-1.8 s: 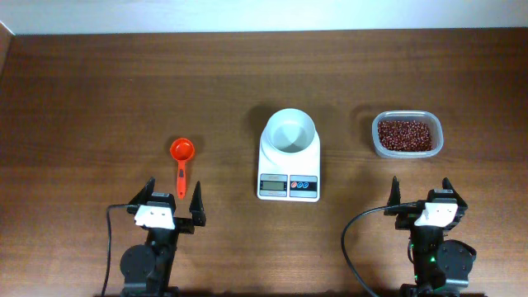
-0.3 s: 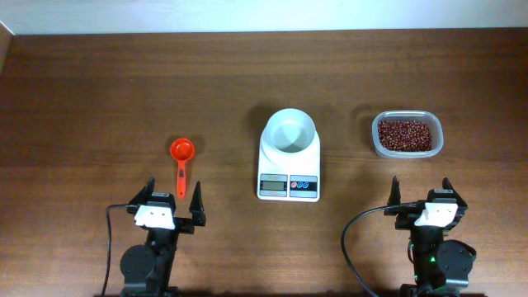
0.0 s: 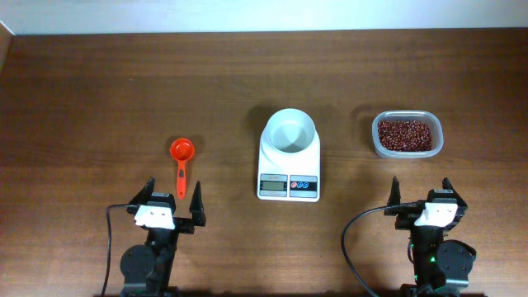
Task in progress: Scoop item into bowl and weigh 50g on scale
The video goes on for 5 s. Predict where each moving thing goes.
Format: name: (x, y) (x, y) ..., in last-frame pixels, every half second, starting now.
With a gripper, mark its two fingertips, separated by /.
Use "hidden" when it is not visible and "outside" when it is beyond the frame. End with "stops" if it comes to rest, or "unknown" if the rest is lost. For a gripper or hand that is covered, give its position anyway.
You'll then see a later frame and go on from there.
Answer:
orange measuring scoop: (182, 162) (182, 162) (182, 162) (182, 162) (182, 162) (182, 162) (182, 162) (182, 162) (182, 162) (179, 161) (172, 136)
robot's left gripper: (155, 179)/(198, 183) (151, 179)/(197, 186) (146, 180)/(194, 186) (140, 179)/(190, 186) (150, 131)/(194, 134) (130, 141)/(170, 139) (137, 142)/(174, 140) (146, 147)/(182, 145) (162, 154)/(187, 154) (177, 153)/(177, 153) (162, 123)/(162, 123)

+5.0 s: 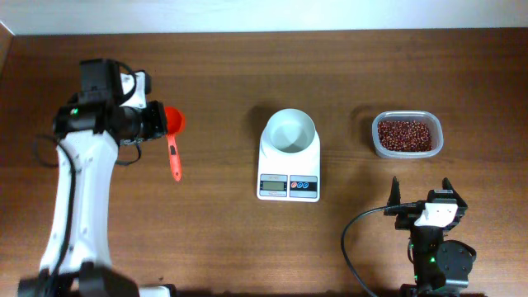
orange measuring scoop: (172, 136) (177, 135) (201, 134) (245, 137) (265, 141) (272, 143) (283, 138) (325, 131) (379, 145) (394, 138) (396, 133)
robot's left gripper: (164, 125)/(164, 125) (162, 122)/(162, 122) (186, 137)/(186, 137) (227, 145)/(227, 145) (251, 151)/(251, 151) (256, 154)/(256, 154) (251, 175)/(264, 131) (227, 146)/(266, 126) (239, 131)/(239, 131) (289, 166)/(289, 166) (297, 175)/(297, 175)
robot's right gripper: (396, 178)/(443, 179) (383, 181)/(426, 178) (348, 144)/(367, 135) (290, 151)/(300, 150) (270, 150)/(280, 149) (277, 146)/(278, 147) (282, 144)/(282, 144) (326, 128)/(327, 128) (387, 150)/(387, 150) (396, 137)/(396, 137) (398, 134)/(398, 134)

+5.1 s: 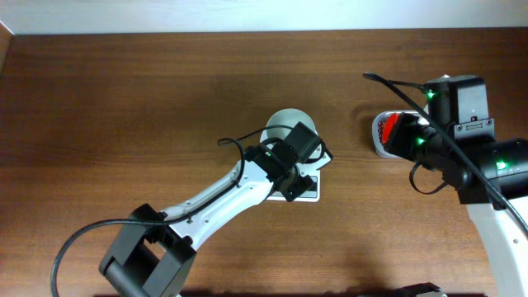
robot's left gripper: (296, 177)/(296, 177) (293, 184)/(293, 184) (295, 185)/(295, 185) (298, 188)/(298, 188) (292, 182)/(292, 182) (293, 183)/(293, 183) (296, 185)/(296, 185) (296, 184)/(296, 184) (294, 184)/(294, 184) stops

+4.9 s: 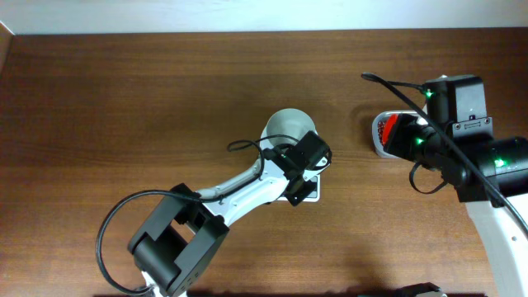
orange measuring scoop: (396, 133) (399, 134) (401, 135) hidden hidden hidden (427, 132) (420, 135) (414, 136) (416, 133) (416, 130)
robot's left gripper: (294, 185)/(294, 185) (297, 162)/(297, 162) (250, 132)/(285, 159) (248, 135)/(283, 162) (240, 138)/(277, 166) stops
robot's right gripper: (398, 134)/(398, 134) (398, 133)/(399, 133) (407, 152)/(407, 152) (401, 150)/(401, 150) (414, 129)/(414, 129) (433, 127)/(433, 127) (429, 132)/(429, 132) (411, 135)/(411, 135) (415, 139)/(415, 139) (426, 141)/(426, 141) (427, 131)/(427, 131)

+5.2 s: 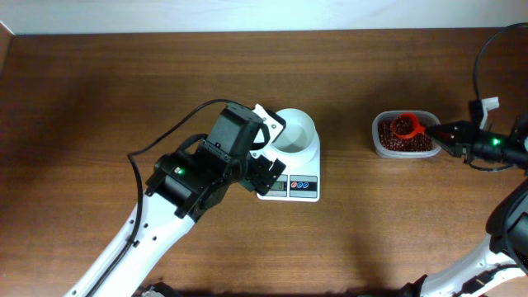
orange measuring scoop: (414, 128) (368, 121) (327, 122) (304, 122) (297, 122) (303, 116) (317, 105) (331, 93) hidden (416, 136) (403, 138)
robot's right gripper: (426, 131)/(426, 131) (389, 124)/(389, 125) (330, 119)/(330, 119) (313, 120)/(313, 120) (303, 123)/(303, 123) (309, 113)/(309, 113) (308, 115)/(308, 115) (321, 100)/(321, 99) (411, 113)/(411, 113) (416, 130)/(416, 130) (393, 138)/(393, 138)

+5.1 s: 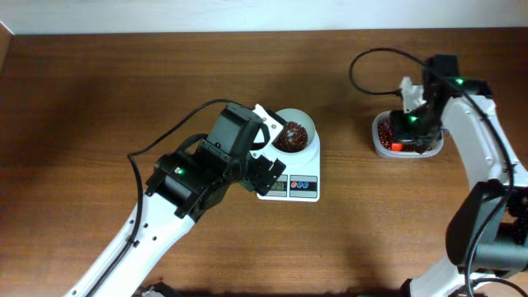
orange measuring scoop: (399, 139) (404, 139) (409, 136) (414, 133) (393, 125) (343, 119) (311, 120) stops
robot's right gripper: (394, 138)/(394, 138) (404, 139)/(404, 139) (415, 135)/(415, 135) (428, 135)/(428, 135) (416, 126)/(416, 126) (351, 113)/(351, 113) (325, 119)/(325, 119) (310, 122)/(310, 121) (312, 122)/(312, 121) stops

